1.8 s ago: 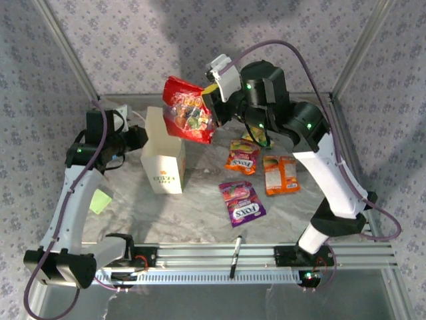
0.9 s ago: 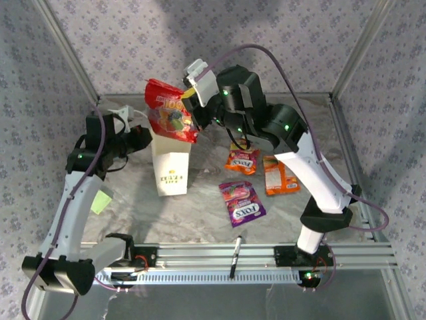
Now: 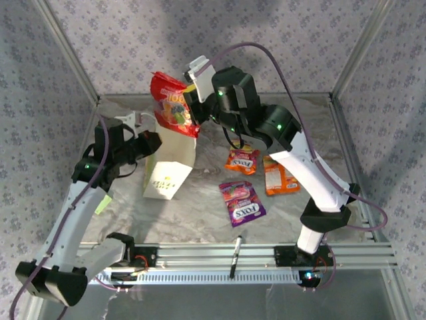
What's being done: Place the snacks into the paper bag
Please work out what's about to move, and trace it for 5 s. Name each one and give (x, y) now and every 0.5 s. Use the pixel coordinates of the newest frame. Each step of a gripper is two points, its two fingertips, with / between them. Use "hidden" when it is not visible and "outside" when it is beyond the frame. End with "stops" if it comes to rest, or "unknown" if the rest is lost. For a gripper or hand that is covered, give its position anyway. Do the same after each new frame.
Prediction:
red snack bag: (175, 106) (194, 102) (192, 101) (184, 107) (176, 122) (176, 136) (176, 150) (187, 167) stops
white paper bag: (169, 158) (190, 156) (184, 163) (181, 164) (182, 165) (182, 165) (181, 165) (180, 165) (183, 161) stops
robot's left gripper: (161, 138)/(161, 138) (181, 131)/(181, 131) (170, 148)/(171, 148) (167, 153)/(168, 152) (164, 156)/(166, 156) (163, 157)/(164, 157) (162, 157)/(164, 157) (162, 158)/(163, 157) (162, 158)/(163, 157) (156, 153)/(162, 151) (156, 148)/(163, 146)
robot's right gripper: (186, 91)/(187, 91) (207, 88)/(207, 87) (206, 86)/(206, 86) (196, 92)/(196, 92) (184, 106)/(184, 105) (181, 123)/(181, 123) (177, 142)/(177, 142) (174, 148)/(182, 143) (205, 138)/(219, 129) (239, 155)/(254, 149) (245, 160)/(259, 155)

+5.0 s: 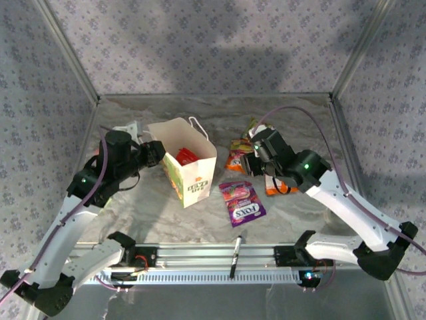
purple Fox's candy packet: (242, 203) (242, 203) (242, 203) (242, 203) (242, 203) (242, 203) (241, 200) (239, 197) (240, 191) (246, 175) (245, 154)
robot's left gripper: (156, 148)/(163, 146) (160, 143)/(164, 141) (156, 144)/(158, 143) (154, 147)/(155, 146) (154, 151)/(155, 150) (157, 150)/(158, 150) (159, 150)/(159, 149) (160, 152)/(161, 152) (159, 152)/(160, 152) stops
robot's right gripper: (245, 160)/(259, 155) (244, 162)/(258, 158) (253, 188)/(268, 186) (255, 205)/(270, 206) (256, 208)/(272, 213) (252, 207)/(267, 212) (252, 210)/(264, 212) (247, 209)/(249, 209) (250, 201)/(250, 201) (251, 184)/(252, 184) (257, 155)/(257, 155)

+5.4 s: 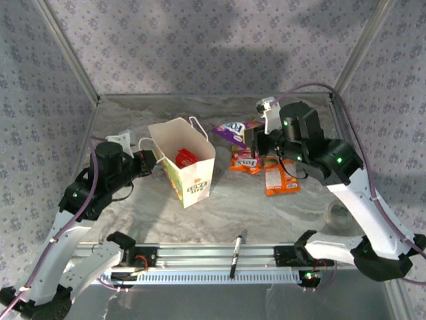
red snack bag: (187, 165) (187, 165) (187, 165) (187, 165) (187, 165) hidden hidden hidden hidden (174, 173) (175, 172)
white paper bag: (185, 161) (184, 161) (182, 162) (182, 163) (181, 163) (181, 164) (181, 164) (180, 164) (171, 169) (167, 171) (167, 170)
purple Fox's candy packet: (239, 133) (196, 137) (173, 145) (167, 149) (172, 163) (174, 162) (176, 161) (178, 161) (175, 159) hidden (166, 179)
robot's left gripper: (154, 154)/(154, 154) (152, 156)/(153, 156) (151, 157)/(151, 157) (149, 159)/(149, 159) (148, 162)/(148, 162) (147, 163)/(147, 163) (147, 164)/(147, 164) (147, 163)/(147, 163) (146, 152)/(146, 152) (145, 155)/(145, 155) (144, 157)/(144, 157)
robot's right gripper: (244, 133)/(245, 133) (203, 136)/(203, 136) (180, 142)/(180, 142) (171, 146)/(171, 146) (174, 158)/(174, 158) (177, 144)/(177, 144) (179, 146)/(179, 145) (181, 154)/(181, 154) (186, 165)/(185, 165) (180, 171)/(178, 159) (185, 150)/(187, 134)

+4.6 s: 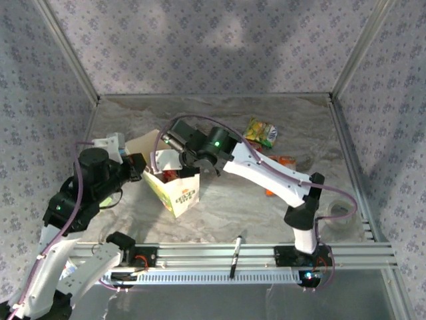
orange and pink Fox's candy packet: (246, 157) (246, 157) (246, 157) (246, 157) (246, 157) (246, 157) (246, 157) (246, 157) (244, 156) (243, 155) (252, 143)
robot's right gripper: (178, 168)/(177, 156) (193, 146)/(197, 130) (249, 132)/(264, 125) (260, 143)/(272, 144) (257, 151)/(269, 153) (254, 162)/(265, 164) (252, 166)/(263, 167) (250, 168)/(259, 170) (253, 166)/(254, 166) (252, 163)/(252, 163) (252, 145)/(252, 145)

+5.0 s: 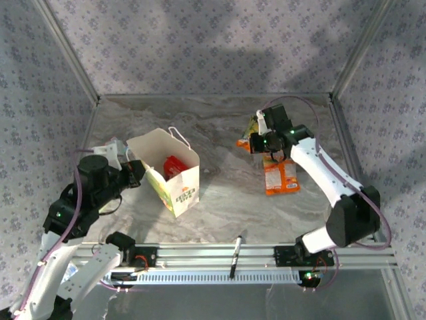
orange and pink Fox's candy packet: (252, 143) (237, 122) (213, 104) (175, 127) (153, 147) (151, 151) (154, 150) (159, 154) (165, 163) (170, 167) (171, 168)
robot's left gripper: (143, 163)/(144, 163) (137, 169)/(137, 169) (135, 173)/(136, 173) (137, 174)/(137, 174) (137, 175)/(138, 175) (137, 177)/(137, 177) (137, 178)/(137, 177) (137, 178)/(137, 177) (137, 177)/(137, 177) (138, 176)/(138, 176) (140, 175)/(140, 175)
robot's right gripper: (252, 145)/(252, 145) (237, 126)/(237, 125) (216, 104)/(216, 104) (180, 131)/(180, 131) (157, 151)/(157, 151) (149, 162)/(149, 161) (155, 151)/(155, 150) (159, 157)/(159, 156) (159, 164)/(160, 152) (179, 155)/(183, 140) (252, 134)/(268, 127)

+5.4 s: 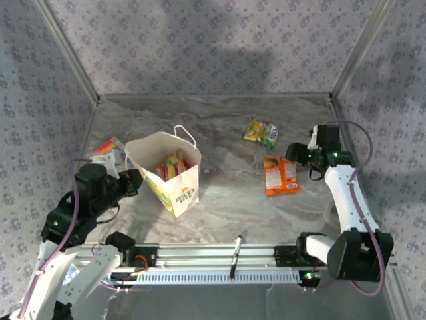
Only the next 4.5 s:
orange snack packet with white label: (281, 175) (281, 175) (278, 174) (273, 173) (270, 171) (270, 171) (277, 167) (276, 137) (248, 115) (213, 112)
robot's right gripper: (289, 153)/(306, 160) (290, 169)/(304, 179) (285, 171)/(296, 181) (271, 174)/(282, 181) (270, 182)/(276, 185) (275, 181)/(275, 181) (278, 168)/(278, 168) (276, 141)/(276, 141) (247, 120)/(247, 120) (207, 122)/(208, 122)

